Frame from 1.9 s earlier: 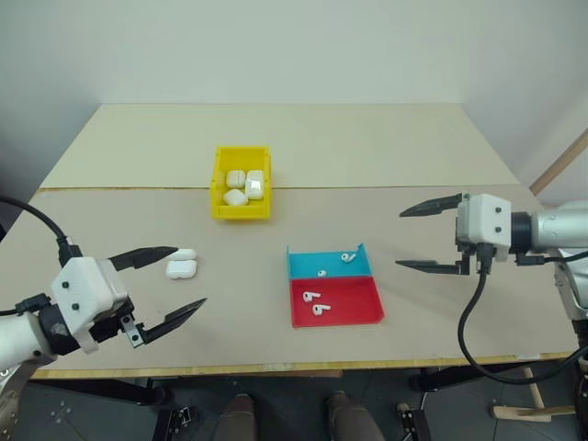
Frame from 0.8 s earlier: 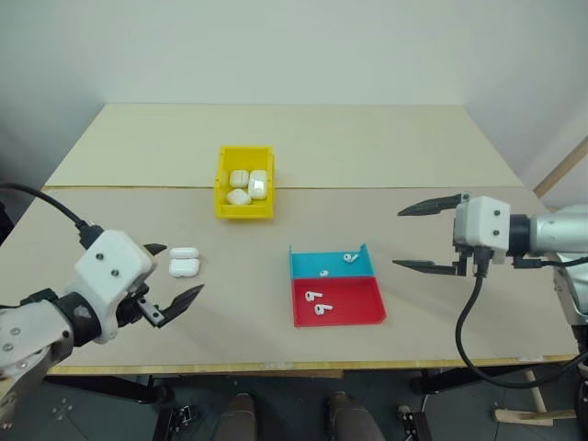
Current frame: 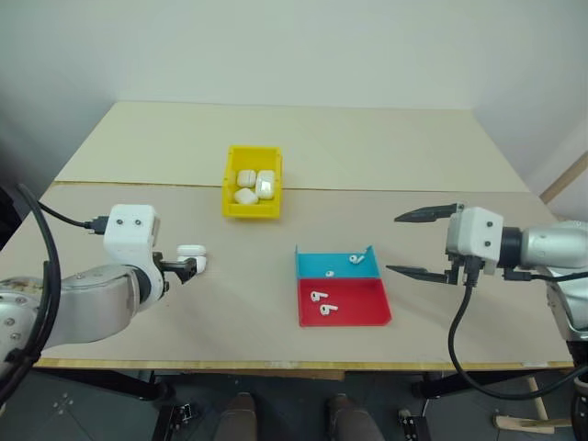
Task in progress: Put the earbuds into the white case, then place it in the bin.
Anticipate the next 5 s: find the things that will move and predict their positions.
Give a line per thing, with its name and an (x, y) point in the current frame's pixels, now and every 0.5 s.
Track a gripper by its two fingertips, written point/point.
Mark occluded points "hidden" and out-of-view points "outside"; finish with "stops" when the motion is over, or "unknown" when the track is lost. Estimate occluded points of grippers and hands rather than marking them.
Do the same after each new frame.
white earbud charging case: (191, 259) (191, 259) (191, 259) (191, 259) (191, 259) (191, 259) (192, 259) (193, 258) (194, 257) (194, 223) (220, 226)
left gripper: (153, 257)/(195, 269) (154, 249)/(196, 259) (157, 253)/(198, 260) (159, 260)/(201, 263) (162, 262)/(206, 263) (166, 263)/(211, 264) (169, 263)/(211, 263) (174, 263)/(210, 263) (179, 263)/(209, 263) (179, 227)/(212, 233) (212, 219)/(243, 243)
right gripper: (394, 220)/(386, 266) (390, 228)/(381, 274) (390, 233)/(380, 278) (392, 234)/(382, 279) (394, 234)/(383, 279) (396, 235)/(385, 279) (397, 234)/(385, 278) (398, 235)/(386, 278) (399, 235)/(387, 278) (414, 226)/(406, 273) (397, 233)/(396, 282)

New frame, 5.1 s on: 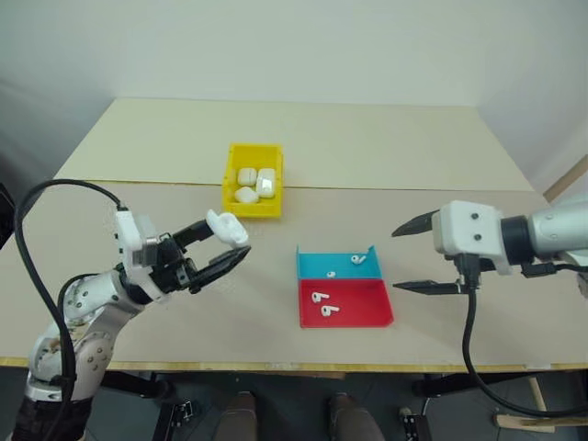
white earbud charging case: (227, 229) (240, 266) (234, 273) (231, 281) (229, 285) stops
left gripper: (220, 220)/(251, 247) (235, 249)/(261, 290) (231, 255)/(254, 296) (229, 262)/(250, 303) (227, 265)/(247, 305) (228, 265)/(247, 306) stops
right gripper: (391, 235)/(392, 285) (366, 259)/(371, 310) (342, 273)/(352, 317) (328, 280)/(338, 319) (320, 294)/(329, 318) (321, 298)/(328, 317) (321, 300)/(328, 317) (321, 301)/(326, 315) stops

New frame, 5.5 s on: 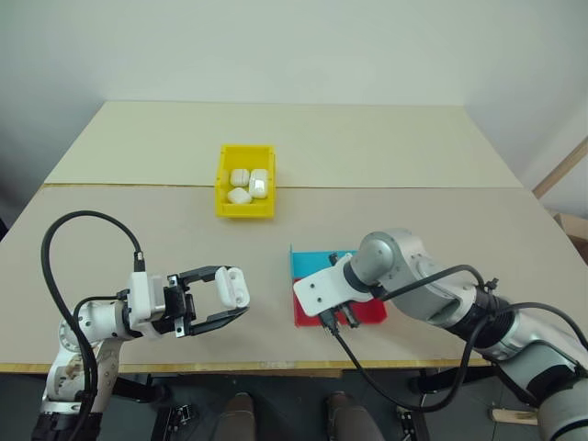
white earbud charging case: (232, 288) (239, 279) (248, 269) (258, 264) (271, 271) (279, 277) (278, 278) (278, 278) (275, 278) (268, 277) (244, 294)
white earbud: hidden hidden hidden (335, 182) (308, 222) (284, 252) (277, 261) (280, 261) (279, 264) (276, 267) (251, 283)
left gripper: (231, 267)/(250, 308) (240, 260)/(257, 303) (251, 250)/(266, 296) (263, 246)/(277, 294) (274, 252)/(289, 301) (280, 256)/(296, 307) (279, 258)/(295, 311) (279, 257)/(295, 310) (276, 257)/(291, 309) (271, 257)/(285, 308) (247, 273)/(260, 322)
right gripper: (319, 304)/(322, 313) (325, 256)/(325, 267) (333, 197)/(328, 210) (334, 169)/(326, 185) (305, 209)/(300, 227) (281, 239)/(276, 258) (273, 248)/(269, 267) (274, 248)/(271, 268) (289, 235)/(283, 259) (311, 210)/(302, 243) (330, 232)/(335, 258)

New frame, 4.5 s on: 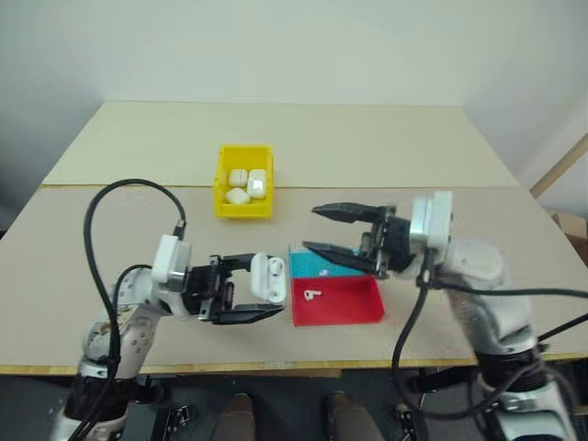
white earbud charging case: (268, 277) (244, 294) (233, 304) (238, 304) (242, 305) (243, 303) (243, 303) (247, 296) (259, 280) (281, 269) (294, 265)
white earbud: (276, 267) (251, 283) (240, 292) (243, 293) (247, 294) (248, 292) (248, 292) (252, 285) (266, 269) (289, 258) (301, 253)
white earbud: hidden hidden (348, 257) (348, 257) hidden hidden hidden hidden (346, 186) (365, 191) (329, 236)
left gripper: (271, 257)/(285, 308) (247, 273)/(260, 322) (236, 281)/(249, 331) (240, 282)/(254, 329) (244, 283)/(257, 331) (244, 281)/(258, 329) (244, 281)/(258, 329) (248, 274)/(263, 322) (261, 258)/(276, 308) (284, 245)/(297, 300) (295, 242)/(312, 295)
right gripper: (311, 210)/(302, 243) (330, 232)/(335, 258) (340, 243)/(355, 264) (340, 247)/(352, 263) (341, 252)/(351, 262) (342, 253)/(350, 261) (343, 253)/(349, 261) (341, 229)/(345, 238) (345, 180)/(342, 193) (366, 181)/(358, 197) (326, 225)/(322, 242)

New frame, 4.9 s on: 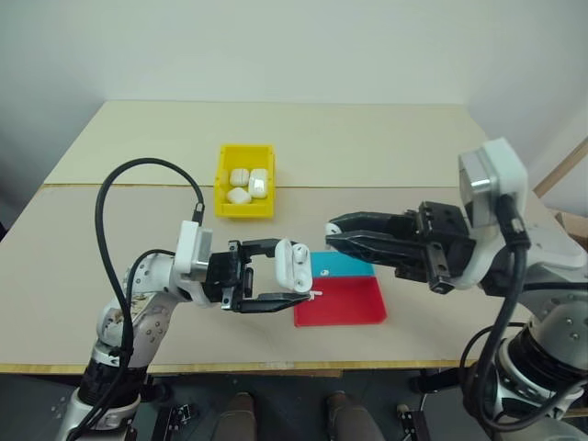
white earbud charging case: (294, 266) (296, 261) (297, 261) (298, 262) (299, 263) (299, 264) (302, 263) (306, 262) stops
white earbud: (300, 255) (301, 249) (303, 248) (304, 248) (306, 250) (307, 251) (309, 250) (312, 250) (313, 250) (313, 252) hidden
white earbud: (332, 232) (316, 249) (308, 255) (304, 259) (306, 264) (308, 268) (311, 269) (313, 270) (315, 271) (314, 273) hidden
left gripper: (295, 243)/(311, 296) (296, 239)/(314, 290) (298, 239)/(316, 291) (299, 240)/(318, 292) (300, 241)/(319, 294) (300, 241)/(319, 294) (302, 240)/(321, 292) (305, 239)/(322, 289) stops
right gripper: (329, 221)/(325, 239) (314, 237)/(311, 255) (304, 244)/(302, 262) (300, 248)/(298, 266) (301, 255)/(300, 271) (301, 256)/(300, 277) (291, 248)/(290, 263) (281, 239)/(280, 249) (274, 239)/(273, 246) (280, 246)/(279, 251) (299, 237)/(298, 243)

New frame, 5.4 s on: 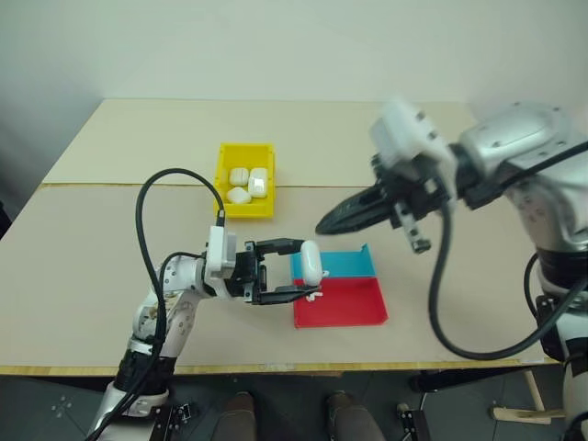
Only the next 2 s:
white earbud charging case: (311, 263) (295, 231) (275, 204) (263, 192) (265, 200)
left gripper: (310, 243)/(321, 289) (288, 217)/(306, 244) (264, 197)/(286, 205) (246, 188)/(272, 200) (233, 203)/(263, 243)
right gripper: (316, 227)/(316, 232) (340, 203)/(341, 209) (363, 205)/(365, 211) (397, 221)/(399, 226) (441, 243)/(442, 247)

